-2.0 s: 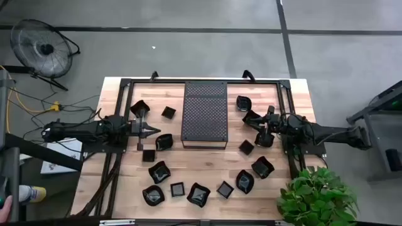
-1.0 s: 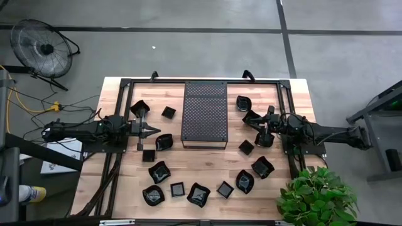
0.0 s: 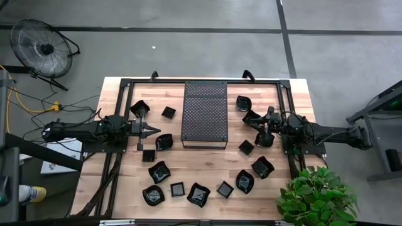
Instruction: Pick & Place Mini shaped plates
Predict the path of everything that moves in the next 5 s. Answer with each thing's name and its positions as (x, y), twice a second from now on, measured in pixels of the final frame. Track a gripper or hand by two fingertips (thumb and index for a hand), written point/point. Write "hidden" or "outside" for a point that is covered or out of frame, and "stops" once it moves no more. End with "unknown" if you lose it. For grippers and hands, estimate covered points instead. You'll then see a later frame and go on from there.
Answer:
robot's right gripper: (249, 124)/(249, 121) (249, 122)/(250, 119) (257, 113)/(260, 111) (259, 107)/(262, 105) (259, 112)/(262, 110) (257, 114)/(264, 110) (251, 116)/(257, 112) (253, 116)/(258, 112) (254, 116)/(257, 113) stops

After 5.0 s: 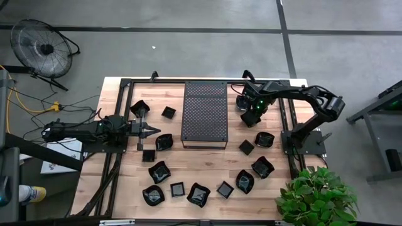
black wavy square plate: (250, 118) (251, 117) (252, 116) (254, 116) (243, 100) (232, 85) (222, 80) (214, 82) (205, 85) (202, 87) (199, 89)
robot's right gripper: (256, 115)/(256, 115) (259, 117)/(259, 117) (259, 117)/(259, 117) (262, 112)/(262, 112) (255, 102)/(255, 102) (240, 84)/(240, 84) (225, 77)/(225, 77) (218, 73)/(218, 73) (212, 83)/(212, 83) (211, 88)/(211, 88) (206, 89)/(206, 89)

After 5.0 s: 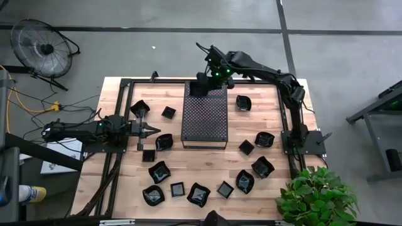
robot's right gripper: (206, 89)/(206, 89) (208, 86)/(208, 86) (208, 86)/(208, 86) (208, 86)/(208, 86) (207, 88)/(208, 88) (207, 88)/(208, 88) (208, 92)/(211, 92) (225, 92)/(229, 91) (231, 109)/(234, 106) (229, 129)/(233, 126) (239, 163)/(243, 160)

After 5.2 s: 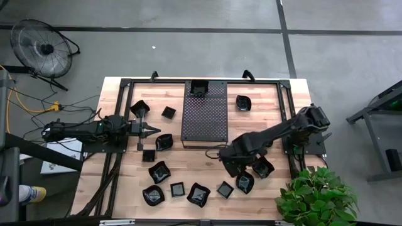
black wavy square plate: (263, 167) (263, 167) (263, 167) (263, 167) (263, 167) (263, 167) (263, 167) (263, 167) (262, 167) (261, 165) (252, 158)
robot's right gripper: (244, 167)/(248, 165) (250, 170)/(253, 168) (251, 170)/(254, 167) (253, 169)/(256, 166) (252, 170)/(256, 167) (253, 172)/(256, 169) (254, 171)/(256, 169) (254, 170)/(256, 168) (255, 170)/(255, 170) (255, 169)/(255, 169) (247, 161)/(247, 161)

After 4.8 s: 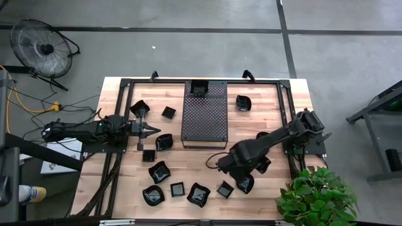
black wavy square plate: (259, 163) (242, 150) (228, 127) (213, 105) (206, 92) (202, 84) (200, 82) (199, 83) (199, 84) (199, 86) (199, 87)
hand on the right: outside outside outside outside outside outside (227, 218)/(225, 225) (226, 214)/(225, 222) (228, 213)/(226, 222) (234, 214)/(231, 222) outside
robot's right gripper: (252, 165)/(252, 165) (238, 153)/(238, 153) (231, 136)/(231, 136) (216, 114)/(216, 114) (211, 100)/(211, 100) (210, 90)/(210, 90) (206, 88)/(206, 88) (206, 88)/(206, 88) (206, 89)/(206, 89) (206, 90)/(205, 89) (213, 82)/(210, 78)

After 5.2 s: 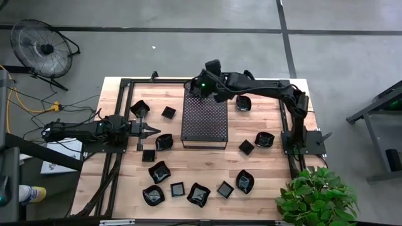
robot's right gripper: (213, 80)/(212, 75) (209, 86)/(211, 81) (208, 124)/(210, 119) (215, 153)/(218, 148) (217, 175)/(220, 171) (209, 187)/(212, 183) (206, 186)/(208, 182) (204, 188)/(206, 183) (204, 189)/(205, 185) (205, 187)/(205, 187) (207, 185)/(207, 185)

